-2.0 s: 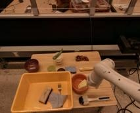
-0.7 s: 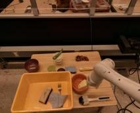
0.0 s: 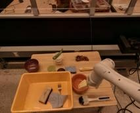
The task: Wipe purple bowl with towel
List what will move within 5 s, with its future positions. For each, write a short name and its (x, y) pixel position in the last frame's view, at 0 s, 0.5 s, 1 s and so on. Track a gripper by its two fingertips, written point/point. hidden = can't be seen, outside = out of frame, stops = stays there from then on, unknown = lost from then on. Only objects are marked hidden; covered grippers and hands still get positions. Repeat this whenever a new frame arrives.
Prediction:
robot's right gripper: (94, 87)/(79, 88) (94, 86)/(79, 87) (91, 82)/(76, 85) (89, 82)/(73, 86) (75, 81)/(59, 88) (69, 83)/(53, 91) (66, 86)/(50, 95) (65, 89)/(49, 98) (64, 92)/(49, 100) (61, 97)/(54, 100) (58, 98)/(57, 99)

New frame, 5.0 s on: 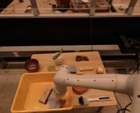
gray towel: (56, 101) (63, 96) (60, 83) (54, 69) (52, 65) (48, 61) (37, 55) (26, 52) (25, 53) (28, 57) (30, 62)
robot's right gripper: (58, 98)/(57, 99) (61, 90)/(60, 90) (59, 78)/(57, 78) (51, 62)/(50, 62) (51, 60)/(50, 60) (49, 57)/(48, 58) (34, 48)/(32, 48) (22, 46)/(21, 46) (22, 46)/(21, 46) (25, 51)/(24, 51) (28, 57)/(27, 57)

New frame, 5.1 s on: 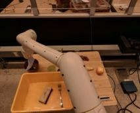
gray towel: (30, 63) (31, 65) (32, 66) (34, 65) (32, 63) (30, 64) (31, 65) (33, 65) (33, 64) (32, 64) (31, 65)
robot's right gripper: (28, 57)/(27, 57) (30, 60)/(29, 60) (34, 62)/(33, 62) (37, 61)/(36, 61) (32, 57)/(31, 58) (27, 59)/(26, 59) (26, 63)/(25, 64) (35, 63)/(34, 63) (36, 59)/(35, 59) (29, 59)/(28, 59) (25, 62)/(24, 62)

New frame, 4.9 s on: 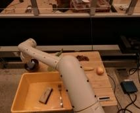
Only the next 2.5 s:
gray towel: (31, 65) (31, 66) (33, 67) (32, 64) (30, 64) (30, 65)
robot's right gripper: (25, 61)/(25, 62) (25, 65)/(25, 65) (34, 63)/(33, 64) (32, 58)/(32, 59) (25, 59)/(24, 60) (24, 64)/(23, 64)

